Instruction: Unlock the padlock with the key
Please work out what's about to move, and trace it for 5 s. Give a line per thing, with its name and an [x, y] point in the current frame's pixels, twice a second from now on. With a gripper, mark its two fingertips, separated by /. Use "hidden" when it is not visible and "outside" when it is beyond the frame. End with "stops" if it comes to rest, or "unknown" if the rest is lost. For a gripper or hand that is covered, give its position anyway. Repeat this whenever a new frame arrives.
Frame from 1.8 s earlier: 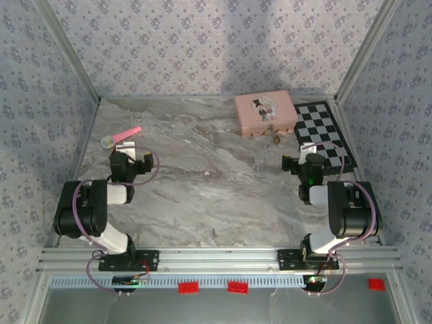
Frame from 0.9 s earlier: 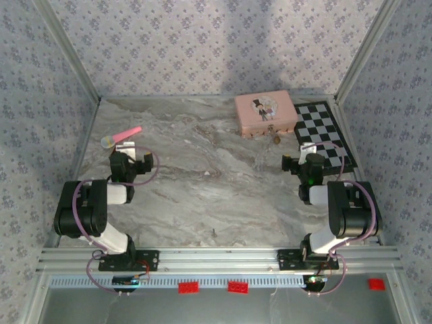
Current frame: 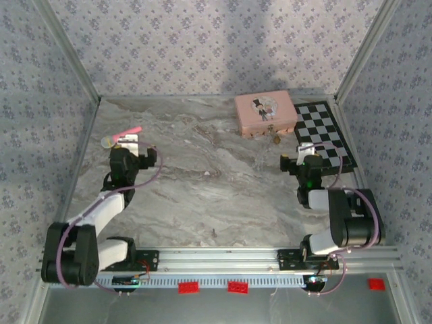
robot's left gripper: [125, 146]/[150, 146] [115, 161]/[136, 148] [150, 181]/[170, 175] [157, 184]/[177, 184] [148, 180]/[169, 180] [146, 183]/[168, 182] stops
robot's right gripper: [286, 155]/[309, 155] [281, 141]/[306, 139] [283, 160]/[303, 170] [245, 194]/[266, 197] [213, 221]/[231, 218] [209, 234]/[219, 231] [211, 235]/[217, 233] [210, 235]/[217, 233] [212, 235]/[218, 233] stops

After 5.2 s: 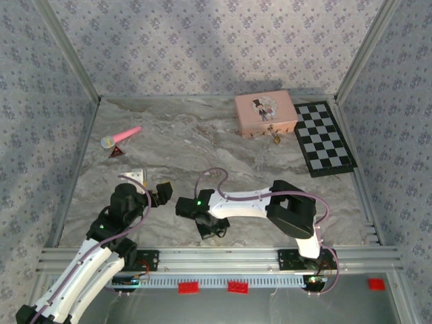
small metal key: hidden hidden [219, 180] [214, 183] [208, 185] [207, 184] [207, 184] [206, 183] [204, 180] [200, 173] [198, 168]
robot's left gripper: [146, 184]/[168, 183] [151, 184]/[173, 183] [176, 165]/[195, 167] [192, 171]/[205, 176] [203, 174]/[209, 178] [208, 180]/[210, 182] [209, 181]/[209, 181] [208, 180]/[208, 180] [199, 176]/[199, 176] [194, 171]/[194, 171] [194, 165]/[194, 165]
robot's right gripper: [216, 232]/[216, 232] [222, 207]/[223, 207] [224, 182]/[224, 182] [214, 186]/[214, 186] [211, 187]/[211, 187] [208, 187]/[208, 187] [208, 187]/[208, 186] [208, 186]/[209, 185] [210, 183]/[214, 179] [208, 176]/[212, 176] [207, 171]/[212, 173]

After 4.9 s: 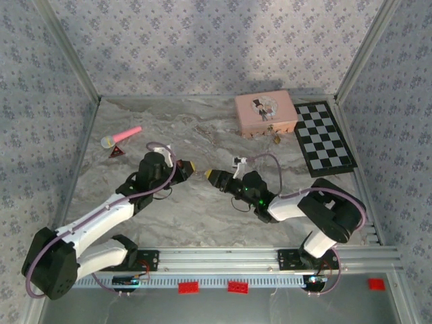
small metal key: [196, 168] [204, 168] [210, 166] [212, 164] [214, 165] [213, 165] [213, 164] [212, 165] [212, 165] [212, 165] [219, 164]
robot's left gripper: [193, 165]/[193, 165] [204, 167]/[205, 167] [205, 164]/[205, 164] [210, 162]/[210, 162] [213, 162]/[213, 162] [212, 162]/[212, 162] [212, 160]/[212, 160] [211, 160]/[211, 160] [211, 161]/[211, 161] [210, 161]/[210, 161] [202, 158]/[205, 155]
robot's right gripper: [208, 172]/[213, 173] [215, 169]/[219, 172] [216, 167]/[220, 169] [215, 165]/[219, 167] [214, 165]/[217, 166] [213, 165]/[215, 166] [213, 165]/[214, 166] [213, 165]/[214, 166] [213, 165]/[214, 165] [214, 165]/[214, 165] [219, 165]/[219, 165]

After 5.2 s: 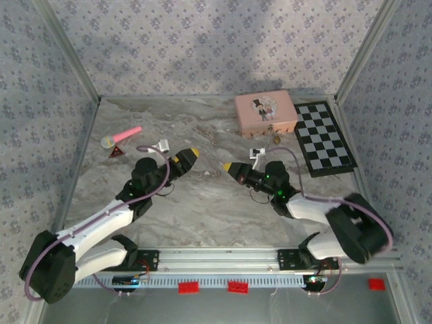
pink suitcase box: [266, 114] [266, 114] [266, 114] [266, 114] [266, 114] [266, 114] [266, 114] [261, 117] [234, 130] [219, 142] [224, 147]
brass padlock: [276, 139] [276, 139] [276, 139] [276, 139] [276, 139] [276, 139] [276, 140] [264, 144] [223, 152] [211, 168] [225, 178]
small metal key: [222, 164] [251, 160] [268, 167] [284, 173] [301, 180] [302, 179] [302, 179] [293, 182] [280, 186] [272, 183] [269, 182]
robot's left gripper: [190, 157]/[197, 151] [193, 155]/[206, 152] [223, 162]/[238, 161] [254, 151]/[266, 150] [264, 141]/[273, 140] [268, 137]/[274, 136] [270, 136]/[271, 136] [259, 140]/[259, 140] [218, 147]/[218, 147] [197, 165]/[197, 165] [222, 173]/[222, 173]
robot's right gripper: [225, 166]/[225, 166] [254, 162]/[254, 162] [277, 172]/[277, 172] [296, 178]/[296, 178] [302, 183]/[302, 183] [304, 183]/[304, 183] [303, 183]/[303, 183] [294, 184]/[294, 184] [279, 190]/[279, 190] [272, 185]/[272, 185] [271, 185]/[271, 185]

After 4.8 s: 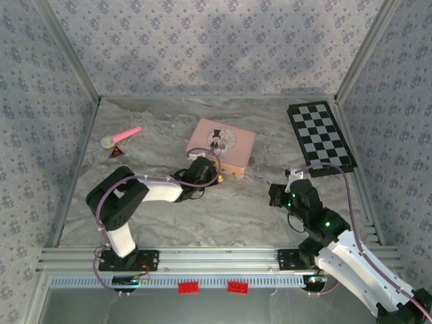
brass padlock: [219, 178] [232, 178] [226, 182] [221, 186] [219, 185] [218, 184] [219, 183] [219, 183] [219, 183] [221, 181] hidden
small metal key: [269, 182] [269, 182] [266, 183] [263, 183] [262, 184] [261, 184] [261, 183] [260, 183] [260, 184] stops
robot's left gripper: [214, 173]/[214, 173] [227, 174]/[228, 174] [220, 180]/[223, 180] [206, 183]/[217, 183] [208, 182]/[220, 183] [212, 180]/[223, 182] [217, 181]/[225, 183] [220, 182]/[224, 182] [222, 182]/[224, 183] [229, 178]/[231, 178] [224, 171]/[226, 170]
robot's right gripper: [271, 185]/[271, 185] [271, 185]/[271, 185] [266, 186]/[266, 186] [266, 186]/[266, 186] [265, 187]/[265, 187] [264, 186]/[264, 186] [263, 186]/[264, 186] [263, 185]/[263, 185] [262, 185]/[262, 185] stops

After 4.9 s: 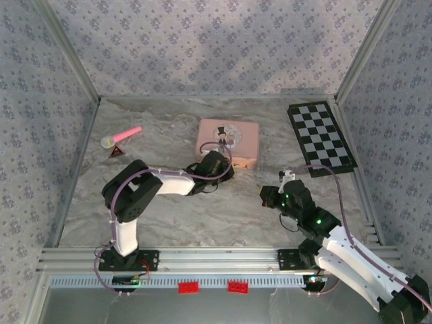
pink suitcase box: [227, 144] [203, 147] [205, 148] [208, 149] [210, 149] stops
small metal key: [259, 186] [258, 186] [253, 189] [248, 191] [244, 191] [240, 189] [236, 187] [232, 185] stops
robot's left gripper: [229, 170]/[231, 170] [204, 173]/[205, 172] [212, 174]/[213, 173] [218, 175]/[219, 174] [220, 176]/[222, 174] [223, 175]/[224, 173] [224, 174]/[225, 173] stops
robot's right gripper: [261, 189]/[261, 189] [260, 188]/[260, 188] [259, 189]/[259, 190] [252, 195]/[252, 195] [244, 195]/[244, 195] [242, 190]/[242, 190] [235, 192]/[235, 192] [232, 188]/[233, 188] stops

